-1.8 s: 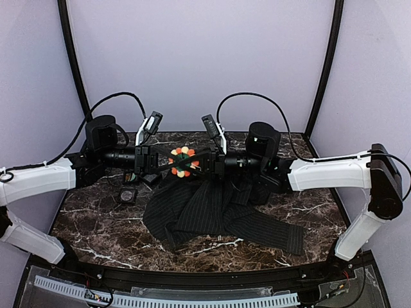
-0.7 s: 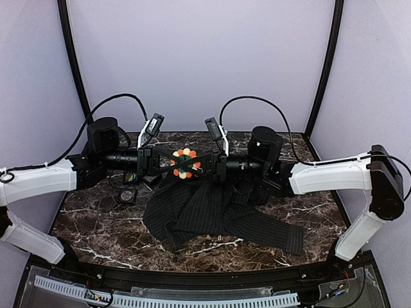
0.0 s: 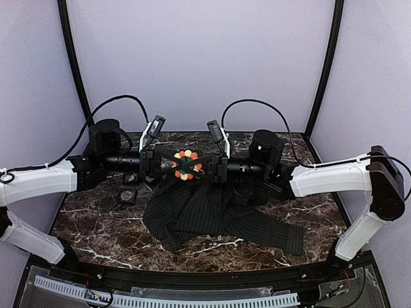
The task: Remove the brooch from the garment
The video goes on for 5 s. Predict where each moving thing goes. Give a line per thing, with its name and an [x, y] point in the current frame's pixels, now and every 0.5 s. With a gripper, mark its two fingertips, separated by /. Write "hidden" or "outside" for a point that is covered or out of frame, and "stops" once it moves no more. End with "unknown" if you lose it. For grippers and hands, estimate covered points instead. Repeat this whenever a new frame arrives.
orange and yellow flower brooch: [187, 165] [187, 166] [185, 165] [186, 165] [187, 166] [189, 166] [188, 163] [183, 157] [180, 154] [179, 157] [167, 159]
left gripper: [186, 164]/[186, 162] [186, 166]/[186, 164] [184, 164]/[184, 162] [185, 164]/[185, 163] [186, 165]/[186, 163] [187, 165]/[187, 163] [186, 162]/[186, 160] [182, 156]/[182, 154] [179, 154]/[179, 152] [179, 157]/[179, 155] [168, 159]/[167, 157]
right gripper: [180, 167]/[182, 166] [181, 168]/[182, 166] [184, 166]/[185, 164] [185, 166]/[186, 164] [187, 167]/[187, 165] [189, 167]/[189, 165] [188, 163]/[188, 161] [184, 156]/[184, 154] [185, 146]/[186, 144] [189, 142]/[190, 140] [199, 153]/[202, 150]

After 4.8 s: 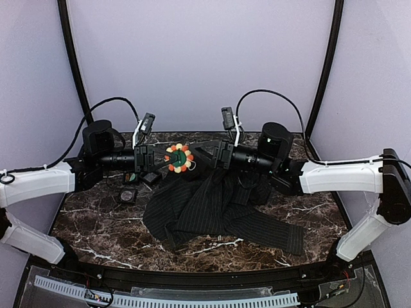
orange and yellow flower brooch: [179, 158] [154, 160] [134, 172] hidden hidden hidden hidden [148, 173] stops
black pinstriped shirt: [215, 204] [215, 204] [215, 204] [232, 193] [236, 191] stops
left gripper: [178, 158]/[178, 156] [155, 160]/[153, 158] [137, 173]/[134, 170] [143, 174]/[139, 172] [150, 171]/[144, 170] [152, 173]/[146, 171] [153, 175]/[146, 173] [156, 176]/[143, 171] [156, 175]/[135, 167] [131, 175]/[117, 166] [105, 176]/[100, 165]
right gripper: [189, 148]/[191, 146] [212, 159]/[216, 156] [224, 168]/[226, 164] [270, 150]/[272, 146] [281, 153]/[283, 148] [283, 158]/[284, 152] [283, 159]/[284, 154] [281, 162]/[283, 154] [275, 168]/[280, 152] [288, 176]/[290, 158] [300, 185]/[301, 165]

